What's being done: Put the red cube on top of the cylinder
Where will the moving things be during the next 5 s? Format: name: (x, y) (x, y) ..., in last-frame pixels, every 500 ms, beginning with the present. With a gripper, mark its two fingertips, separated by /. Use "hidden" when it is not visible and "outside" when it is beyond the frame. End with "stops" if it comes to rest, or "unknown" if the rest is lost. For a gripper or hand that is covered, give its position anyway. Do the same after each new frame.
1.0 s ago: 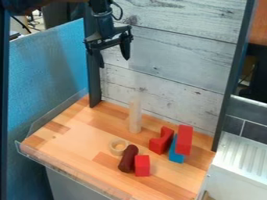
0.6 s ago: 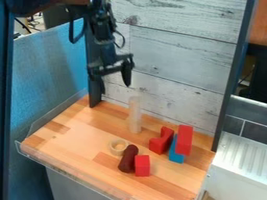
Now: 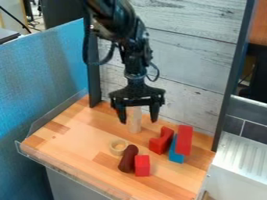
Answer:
red cube: (142, 166) (142, 166) (142, 166) (142, 166) (142, 166) (141, 157) (137, 132) (133, 107) (135, 93) (137, 89) (136, 90)
maroon cylinder: (128, 159) (128, 159) (128, 159) (128, 159) (128, 159) (121, 155) stops
black gripper: (124, 124)/(154, 123) (120, 140)/(151, 139) (120, 149)/(150, 148) (122, 160)/(151, 157) (127, 168)/(156, 165) (131, 161)/(151, 159) (127, 136)/(147, 134) (123, 112)/(142, 109) (126, 97)/(144, 94) (129, 93)/(146, 90) (128, 94)/(146, 92)

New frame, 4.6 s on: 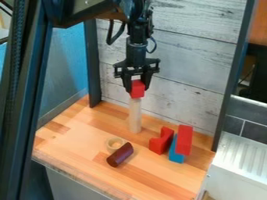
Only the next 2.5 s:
black gripper: (129, 93)/(146, 91) (128, 95)/(145, 92) (128, 96)/(145, 94) (128, 98)/(145, 96) (129, 97)/(146, 95) (130, 96)/(147, 94)

